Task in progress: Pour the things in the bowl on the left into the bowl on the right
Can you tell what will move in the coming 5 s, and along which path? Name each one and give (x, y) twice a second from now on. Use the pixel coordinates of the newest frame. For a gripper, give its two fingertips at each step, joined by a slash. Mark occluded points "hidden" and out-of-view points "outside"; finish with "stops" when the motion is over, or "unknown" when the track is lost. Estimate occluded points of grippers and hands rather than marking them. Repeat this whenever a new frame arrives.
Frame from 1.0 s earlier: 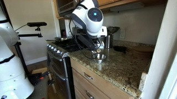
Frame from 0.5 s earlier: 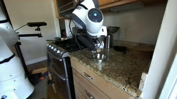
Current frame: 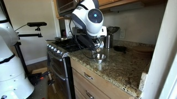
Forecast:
tan food pieces: (98, 50) (98, 51) (99, 52) (100, 57) stops

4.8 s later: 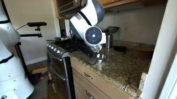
small steel bowl: (95, 47) (95, 47) (96, 48) (95, 48) (96, 47) (97, 46) (95, 45) (92, 45) (91, 46) (91, 47) (91, 49)
gripper: (91, 42)/(90, 42) (91, 42)/(90, 42) (91, 43)/(90, 42) (91, 43)/(90, 42) (91, 44)/(91, 43) (92, 43)/(91, 42) (91, 43)/(90, 42) (88, 43)/(87, 43) (87, 44)/(86, 44) (88, 46)/(87, 46) (87, 47)/(86, 47)

